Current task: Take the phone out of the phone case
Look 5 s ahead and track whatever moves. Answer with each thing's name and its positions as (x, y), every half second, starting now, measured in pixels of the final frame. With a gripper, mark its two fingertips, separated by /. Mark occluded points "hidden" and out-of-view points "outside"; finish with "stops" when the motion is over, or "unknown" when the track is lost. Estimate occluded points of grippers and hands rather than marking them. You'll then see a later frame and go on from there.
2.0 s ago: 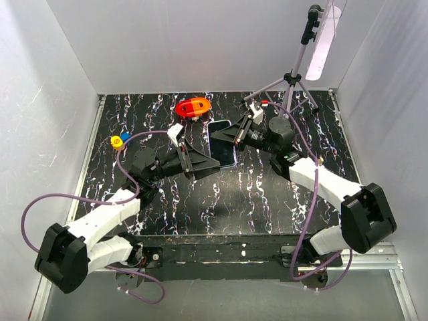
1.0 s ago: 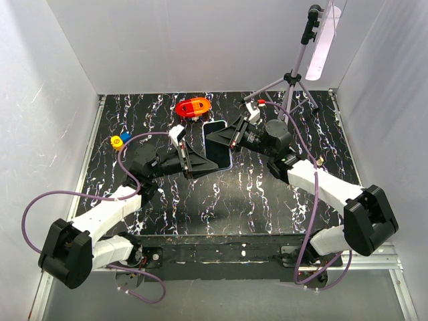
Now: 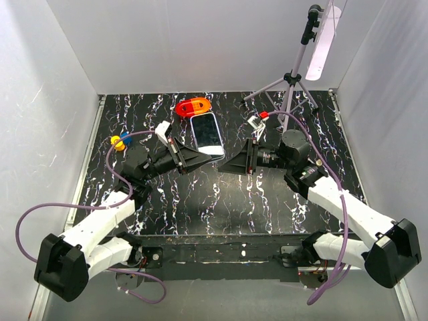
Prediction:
black phone: (207, 136) (203, 134) (198, 131) (203, 130) (217, 128) (247, 143) (253, 137) stops
lavender phone case: (207, 137) (203, 135) (199, 132) (222, 123) (266, 162) (278, 183) (266, 194) (257, 204) stops
robot's left gripper: (211, 157)/(211, 156) (207, 153)/(207, 152) (206, 153)/(205, 151) (207, 152)/(206, 150) (218, 145)/(219, 144) (249, 157)/(250, 156) (253, 151)/(258, 146) (231, 158)/(246, 148) (189, 167)/(208, 160) (148, 201)/(167, 183) (125, 203)/(134, 179)
robot's right gripper: (218, 167)/(220, 165) (216, 156)/(218, 156) (209, 148)/(210, 148) (227, 125)/(227, 126) (273, 175)/(274, 175) (283, 194)/(284, 194) (271, 203)/(272, 203) (264, 213)/(264, 213) (261, 212)/(265, 214) (256, 195)/(272, 202) (254, 189)/(269, 194)

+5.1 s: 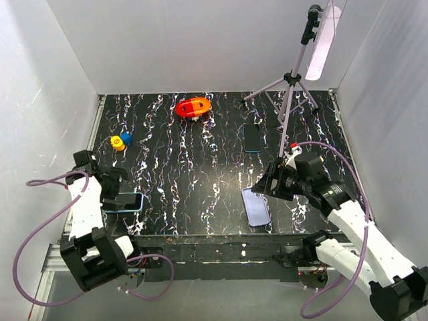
phone in light blue case: (122, 203) (122, 203) (122, 203) (124, 202) (135, 197) (190, 177) (210, 188) (210, 190) (212, 183) (219, 162) (223, 153)
robot's left gripper: (123, 205)/(128, 180) (126, 211)/(124, 188) (124, 215)/(123, 193) (125, 215)/(125, 198) (132, 205)/(139, 189) (183, 176)/(199, 178) (205, 182)/(214, 196) (207, 187)/(213, 204) (196, 168)/(213, 186) (185, 167)/(202, 157) (211, 159)/(214, 150)
robot's right gripper: (253, 188)/(268, 192) (254, 186)/(269, 189) (255, 186)/(270, 189) (255, 186)/(270, 190) (260, 186)/(275, 190) (251, 180)/(265, 183) (233, 179)/(241, 183) (216, 190)/(221, 192) (218, 187)/(219, 187) (228, 164)/(228, 164) (231, 159)/(231, 159)

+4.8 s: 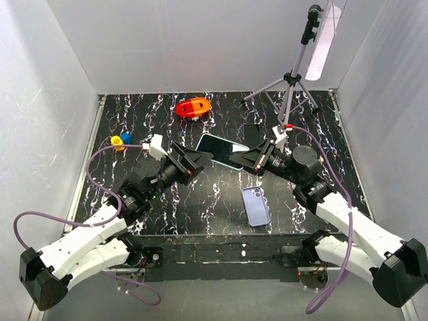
robot's left gripper: (203, 166)/(211, 154) (218, 154)/(219, 151) (221, 152)/(221, 151) (225, 168)/(225, 168) (225, 160)/(225, 157) (226, 149)/(226, 148) (227, 151)/(227, 150) (226, 152)/(226, 151) (223, 149)/(222, 147) (225, 146)/(224, 144) (228, 145)/(227, 142)
robot's right gripper: (230, 157)/(230, 157) (231, 161)/(231, 162) (235, 172)/(240, 172) (238, 193)/(239, 191) (228, 183)/(228, 183) (225, 177)/(225, 177) (230, 186)/(231, 184) (228, 189)/(228, 189) (223, 187)/(224, 185) (223, 185)/(224, 182) (219, 174)/(219, 174)

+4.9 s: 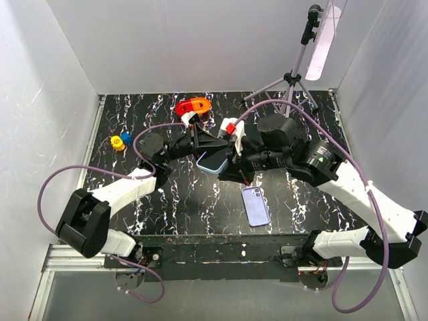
phone in light blue case: (216, 154) (212, 151) (209, 148) (206, 147) (201, 145) (201, 146) (203, 144) (199, 146) (194, 144) (197, 145) (205, 151)
robot's left gripper: (229, 147)/(228, 144) (221, 142)/(219, 140) (212, 140)/(212, 139) (210, 138)/(210, 136) (204, 135)/(203, 134) (204, 136)/(203, 134) (213, 139)/(212, 137) (208, 139)/(207, 138) (196, 134)/(196, 133) (195, 139)/(194, 131) (210, 144)/(210, 139)
robot's right gripper: (218, 176)/(218, 176) (224, 187)/(231, 180) (210, 185)/(212, 182) (206, 179)/(208, 177) (207, 183)/(209, 181) (201, 183)/(201, 183) (201, 179)/(201, 179) (207, 181)/(210, 177) (199, 170)/(200, 170) (197, 169)/(197, 169) (213, 173)/(213, 173)

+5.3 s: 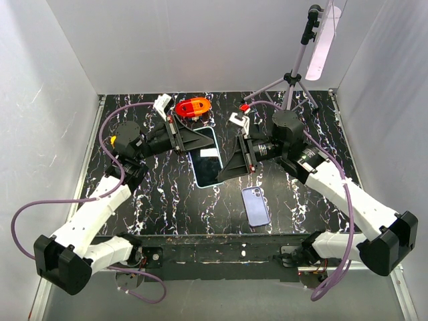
phone in light blue case: (205, 157) (205, 153) (206, 151) (201, 151) (196, 149) (197, 148) (197, 149) (195, 147) stops
robot's left gripper: (213, 141)/(213, 140) (210, 135)/(210, 134) (214, 135)/(213, 133) (213, 137)/(213, 135) (210, 135)/(209, 133) (210, 133)/(209, 132) (209, 132)/(208, 131) (210, 135)/(209, 133) (208, 129)/(206, 127) (207, 125)/(204, 123) (208, 130)/(206, 128)
robot's right gripper: (217, 177)/(217, 176) (220, 169)/(220, 168) (220, 175)/(219, 174) (210, 179)/(210, 177) (202, 173)/(202, 171) (206, 183)/(208, 177) (202, 181)/(202, 179) (200, 184)/(200, 183) (198, 179)/(198, 177) (199, 176)/(199, 174) (199, 182)/(199, 178)

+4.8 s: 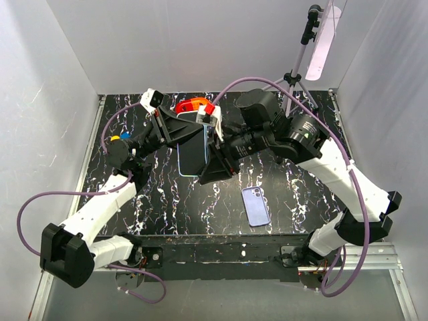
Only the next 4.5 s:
phone in light blue case: (193, 144) (195, 150) (198, 147) (202, 138) (206, 141) (207, 147) (206, 147) (204, 145) (204, 141) (208, 137)
robot's left gripper: (207, 127)/(204, 126) (211, 134)/(208, 132) (212, 132)/(210, 130) (208, 117)/(206, 114) (214, 123)/(213, 121) (216, 129)/(215, 128) (216, 129)/(215, 128) (214, 128)/(213, 126) (212, 124)/(211, 123) (217, 125)/(217, 123)
robot's right gripper: (199, 179)/(199, 176) (199, 184)/(199, 180) (201, 177)/(202, 172) (212, 159)/(213, 158) (221, 184)/(230, 179) (219, 171)/(222, 171) (219, 167)/(222, 168) (214, 166)/(218, 167) (210, 159)/(213, 160) (209, 156)/(209, 156)

